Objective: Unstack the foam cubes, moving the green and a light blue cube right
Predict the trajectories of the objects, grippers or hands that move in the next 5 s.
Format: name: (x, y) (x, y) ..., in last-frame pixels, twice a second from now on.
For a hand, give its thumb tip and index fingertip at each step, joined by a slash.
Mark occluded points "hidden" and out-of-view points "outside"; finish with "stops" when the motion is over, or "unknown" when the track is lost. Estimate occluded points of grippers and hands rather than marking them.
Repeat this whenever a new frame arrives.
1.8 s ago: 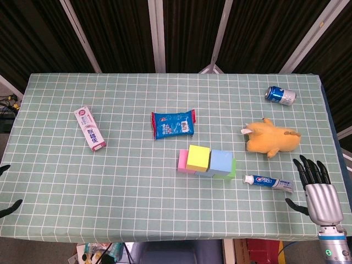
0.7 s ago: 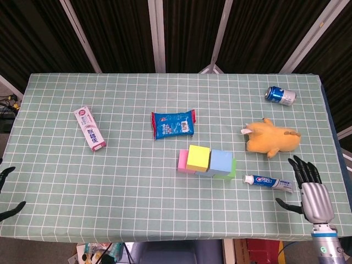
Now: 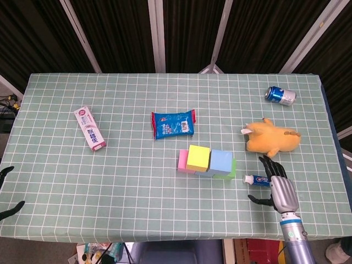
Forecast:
green foam cube: (224, 168) (224, 168) (224, 168) (225, 167) (224, 165) (210, 161) (195, 155) (224, 146) (222, 142) (220, 144) (221, 146)
light blue foam cube: (205, 165) (205, 165) (205, 165) (205, 165) (204, 164) (188, 162) (172, 162) (180, 170) stops
light blue foam cube: (221, 162) (221, 162) (221, 162) (221, 161) (219, 157) (192, 154) (148, 160) (149, 180) stops
yellow foam cube: (198, 158) (198, 158) (198, 158) (198, 158) (197, 157) (172, 156) (132, 158) (124, 160) stops
pink foam cube: (188, 162) (188, 162) (188, 162) (188, 162) (187, 161) (171, 161) (152, 161) (160, 161) stops
right robot hand: (248, 196)/(260, 157) (230, 189)/(241, 152) (223, 184)/(234, 151) (223, 179)/(232, 152) (223, 175)/(231, 152) (209, 171)/(216, 148) (196, 166)/(202, 142) (223, 156)/(232, 134) (221, 152)/(228, 130) (221, 158)/(232, 128) (220, 175)/(231, 138)

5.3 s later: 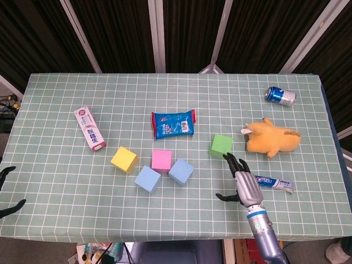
light blue foam cube: (181, 172) (181, 172) (181, 172) (181, 172) (185, 165) (186, 161) (219, 143) (248, 146) (254, 157) (255, 156) (264, 153)
orange plush toy: (271, 138) (271, 138) (271, 138) (271, 138) (271, 138) (271, 138) (271, 138) (271, 138) (271, 138) (273, 137) (282, 134)
left robot hand: (25, 200)/(15, 167) (23, 199)/(12, 166) (21, 199)/(10, 166) (21, 199)/(10, 166) (19, 198)/(7, 166) (21, 198)/(10, 166) stops
right robot hand: (216, 194)/(223, 155) (191, 199)/(197, 160) (185, 185)/(193, 149) (176, 189)/(183, 152) (180, 175)/(191, 141) (182, 170)/(191, 136) (212, 153)/(228, 118) (242, 156)/(261, 121) (248, 165)/(266, 132) (249, 164)/(266, 132) (258, 161)/(273, 130)

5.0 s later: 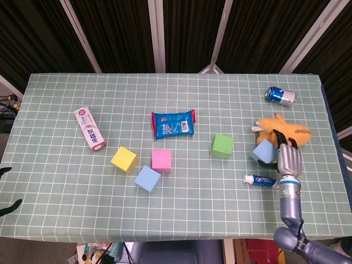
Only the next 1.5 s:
right robot hand: (258, 161)/(273, 130) (257, 169)/(268, 135) (253, 171)/(262, 132) (266, 192)/(270, 152)

